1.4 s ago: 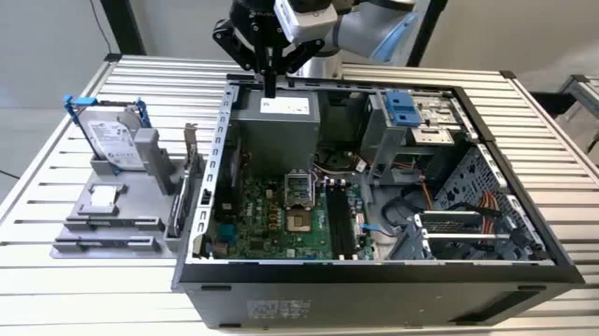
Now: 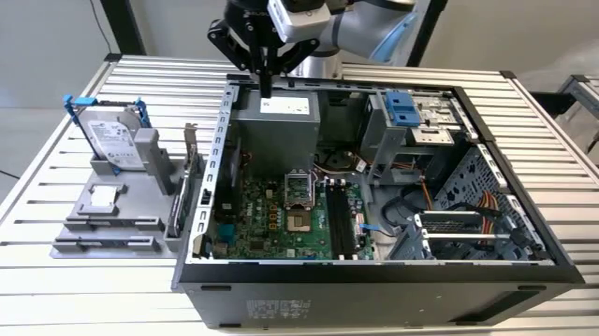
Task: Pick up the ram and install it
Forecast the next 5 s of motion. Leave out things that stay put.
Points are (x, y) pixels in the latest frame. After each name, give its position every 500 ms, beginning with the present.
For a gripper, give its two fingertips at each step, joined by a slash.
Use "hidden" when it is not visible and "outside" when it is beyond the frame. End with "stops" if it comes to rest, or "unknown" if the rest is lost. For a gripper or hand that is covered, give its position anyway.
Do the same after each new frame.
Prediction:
gripper: (268, 94)/(268, 94) (265, 94)/(265, 94) (261, 93)/(261, 93) (258, 93)/(258, 93) (254, 93)/(254, 93) (251, 93)/(251, 93) (249, 93)/(249, 93) (249, 93)/(249, 93) (247, 93)/(247, 93) (243, 93)/(243, 93) (240, 93)/(240, 93)

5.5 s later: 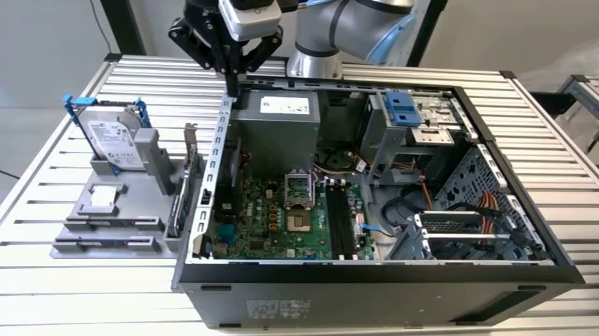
gripper: (237, 93)/(237, 93) (234, 93)/(234, 93) (231, 92)/(231, 92) (228, 92)/(228, 92) (226, 92)/(226, 92) (225, 92)/(225, 92) (224, 92)/(224, 92) (223, 92)/(223, 92) (221, 92)/(221, 92) stops

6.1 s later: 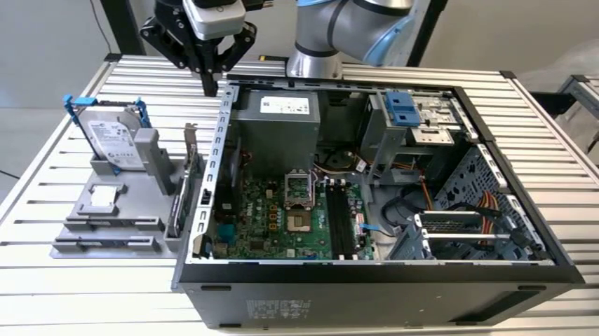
gripper: (214, 92)/(214, 92) (212, 92)/(212, 92) (210, 92)/(210, 92) (208, 92)/(208, 92) (206, 92)/(206, 92) (204, 92)/(204, 92) (202, 92)/(202, 92) (199, 91)/(199, 91) (197, 91)/(197, 91) stops

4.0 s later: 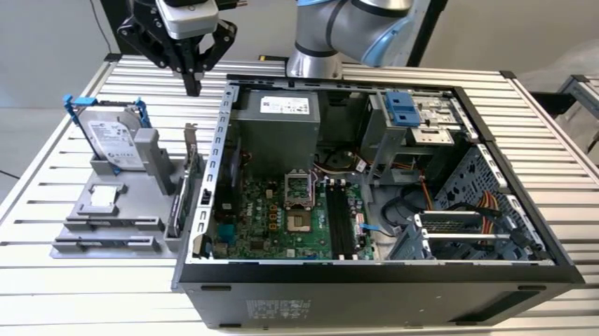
gripper: (197, 91)/(197, 91) (195, 91)/(195, 91) (193, 91)/(193, 91) (190, 91)/(190, 91) (188, 91)/(188, 91) (186, 91)/(186, 91) (183, 91)/(183, 91) (181, 91)/(181, 91) (178, 91)/(178, 91) stops

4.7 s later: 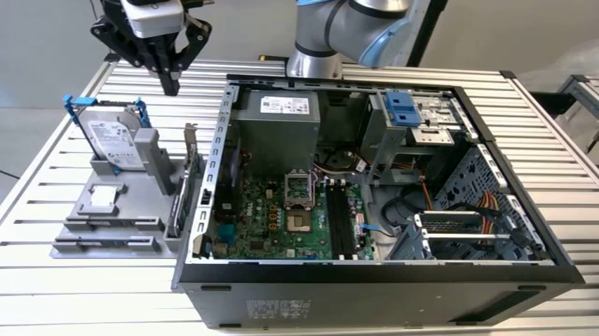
gripper: (175, 91)/(175, 91) (173, 91)/(173, 91) (170, 90)/(170, 90) (168, 90)/(168, 90) (165, 90)/(165, 90) (162, 90)/(162, 90) (160, 90)/(160, 90) (157, 90)/(157, 90) (154, 90)/(154, 90) (151, 90)/(151, 90) (148, 90)/(148, 90)

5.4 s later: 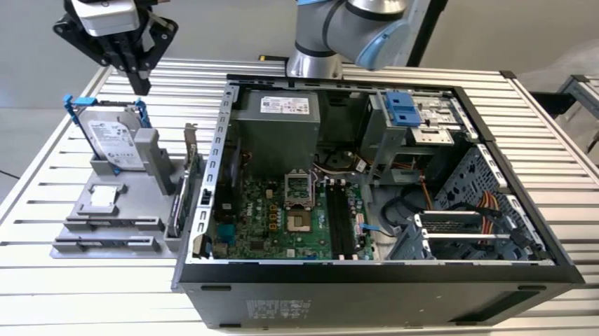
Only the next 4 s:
gripper: (146, 90)/(146, 90) (143, 90)/(143, 90) (140, 89)/(140, 89) (137, 89)/(137, 89) (134, 89)/(134, 89) (131, 89)/(131, 89) (129, 89)/(129, 89) (126, 89)/(126, 89) (123, 89)/(123, 89)

